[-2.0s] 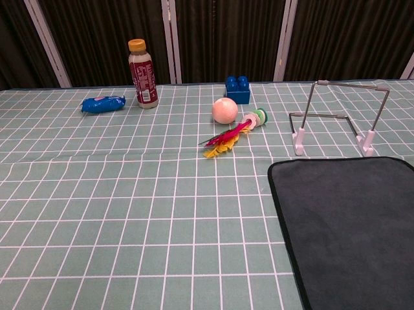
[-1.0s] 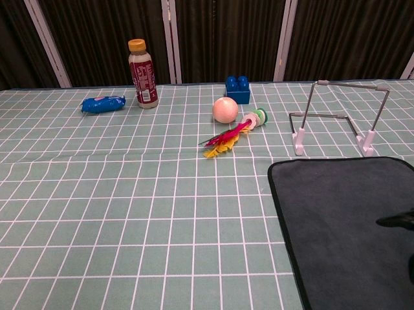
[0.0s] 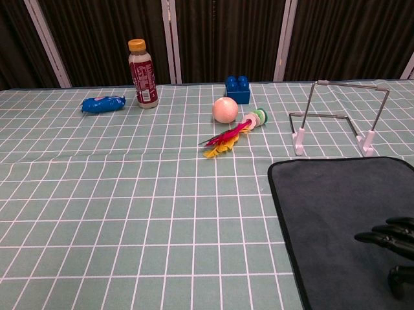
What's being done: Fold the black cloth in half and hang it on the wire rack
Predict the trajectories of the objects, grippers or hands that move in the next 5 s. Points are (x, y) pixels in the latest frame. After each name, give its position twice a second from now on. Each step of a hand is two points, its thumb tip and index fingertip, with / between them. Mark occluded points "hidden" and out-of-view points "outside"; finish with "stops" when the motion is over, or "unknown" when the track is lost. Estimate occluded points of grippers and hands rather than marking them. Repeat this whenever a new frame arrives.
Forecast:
black and blue cloth: (361, 234) (361, 234) (361, 234) (361, 233) (357, 219) (355, 200) (354, 194) (352, 190) stops
five-fingered robot hand: (413, 307)/(398, 298) (413, 309)/(397, 300) (411, 302)/(398, 295) (409, 291)/(401, 285) (380, 237)/(369, 225) (355, 186)/(346, 174) (346, 173)/(338, 161) (345, 166)/(338, 155) (342, 161)/(335, 151) (343, 167)/(329, 146) (347, 176)/(318, 131)

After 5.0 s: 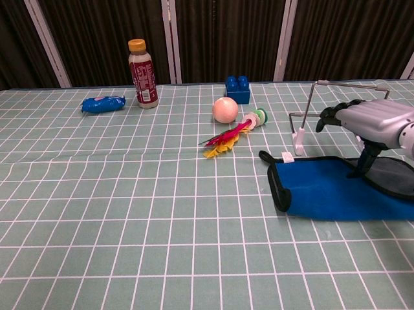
five-fingered robot hand: (347, 176)/(318, 131) (398, 200)/(362, 161) (413, 196)/(387, 180) (409, 187)/(393, 181) (406, 183)/(400, 181) (407, 174)/(400, 169) (408, 169)/(399, 156) (400, 156)/(388, 109) (353, 165)/(315, 120) (317, 181)/(274, 148) (313, 193)/(267, 167)

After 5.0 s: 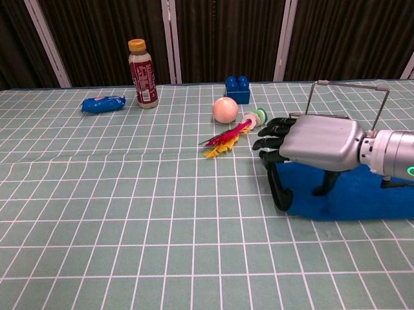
black and blue cloth: (352, 188) (352, 189) (352, 189) (352, 189) (353, 189) (354, 190) (357, 189) (360, 180) (352, 141) (350, 78) (354, 96)
five-fingered robot hand: (313, 193)/(267, 167) (311, 196)/(267, 178) (309, 198)/(267, 182) (308, 199)/(273, 185) (308, 198)/(279, 187) (310, 198)/(289, 187) (314, 195)/(298, 185) (320, 179)/(302, 163) (346, 96)/(344, 72) (388, 29)/(394, 6) (377, 45)/(386, 18)

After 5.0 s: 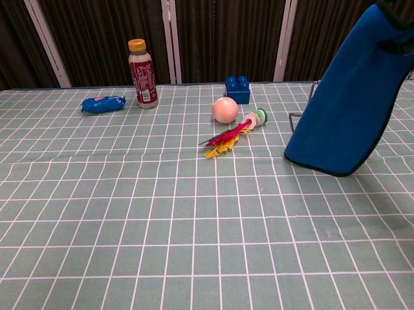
black and blue cloth: (354, 96) (346, 92) (351, 92) (367, 92) (359, 83) (356, 81) (356, 82) (353, 91) (351, 107) (349, 114) (349, 114)
five-fingered robot hand: (377, 45)/(386, 18) (364, 48)/(371, 23) (375, 47)/(382, 23) (389, 46)/(394, 25) (376, 34)/(382, 12) (367, 35)/(373, 11) (359, 40)/(358, 16) (347, 52)/(342, 26) (342, 63)/(334, 29) (355, 51)/(365, 5) (400, 46)/(413, 3)

